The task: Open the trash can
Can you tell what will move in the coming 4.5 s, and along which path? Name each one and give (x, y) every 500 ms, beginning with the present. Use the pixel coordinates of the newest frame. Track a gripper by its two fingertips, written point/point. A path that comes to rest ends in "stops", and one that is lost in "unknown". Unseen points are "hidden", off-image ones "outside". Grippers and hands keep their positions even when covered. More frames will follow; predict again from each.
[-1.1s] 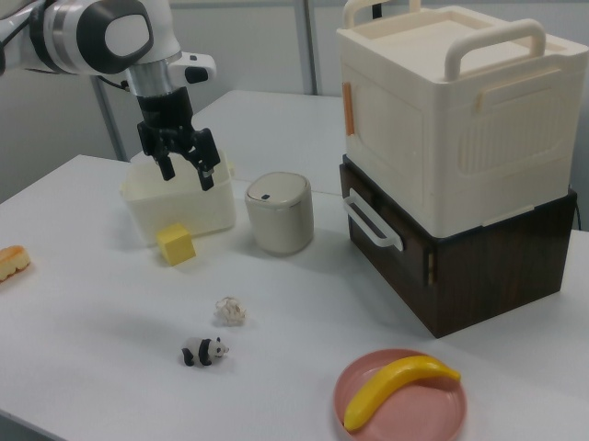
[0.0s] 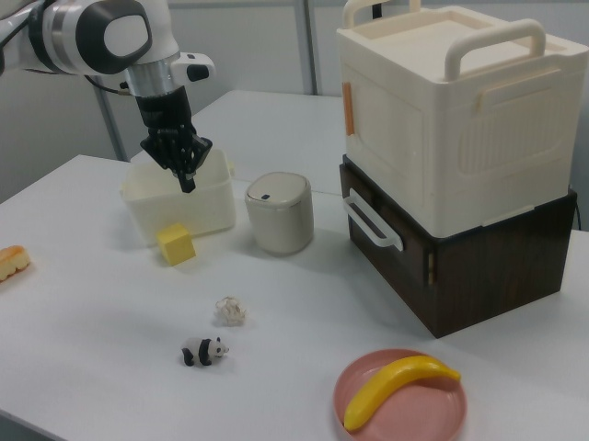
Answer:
small white trash can: (280, 213) (280, 213) (280, 213) (280, 213) (280, 213) (280, 205) (280, 197) stops
gripper: (192, 191)/(191, 191) (197, 193)/(196, 193) (241, 177)/(241, 177) (265, 186)/(264, 186) (270, 188)/(269, 188) (251, 165)/(250, 165) (219, 170)/(219, 170) (210, 174)/(198, 173) (228, 172)/(188, 169) (227, 174)/(186, 171)

